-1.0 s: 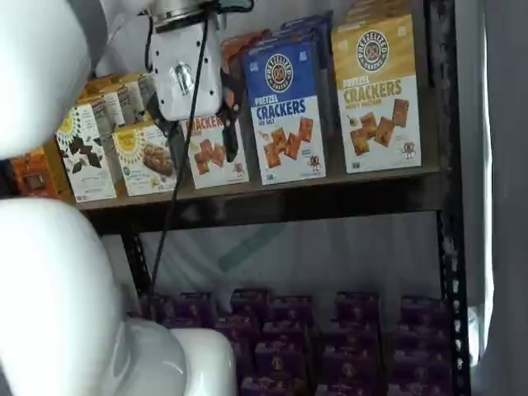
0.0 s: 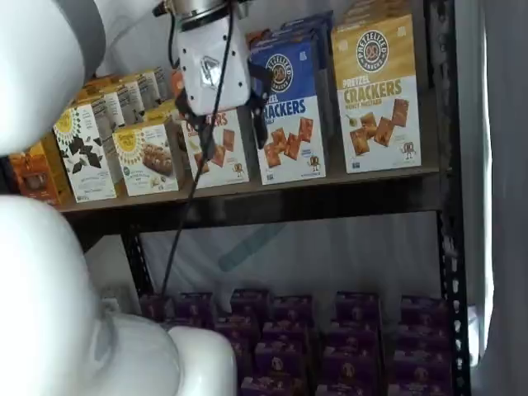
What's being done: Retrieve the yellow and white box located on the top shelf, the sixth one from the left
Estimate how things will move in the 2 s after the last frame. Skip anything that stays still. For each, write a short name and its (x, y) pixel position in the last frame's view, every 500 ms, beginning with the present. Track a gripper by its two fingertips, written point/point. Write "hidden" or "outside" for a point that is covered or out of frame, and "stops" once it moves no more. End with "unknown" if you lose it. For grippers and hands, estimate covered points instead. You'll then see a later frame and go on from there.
gripper: (214, 154)/(261, 145) (237, 147)/(284, 137) (256, 146)/(303, 130) (261, 138)/(308, 125) (274, 132)/(322, 116)

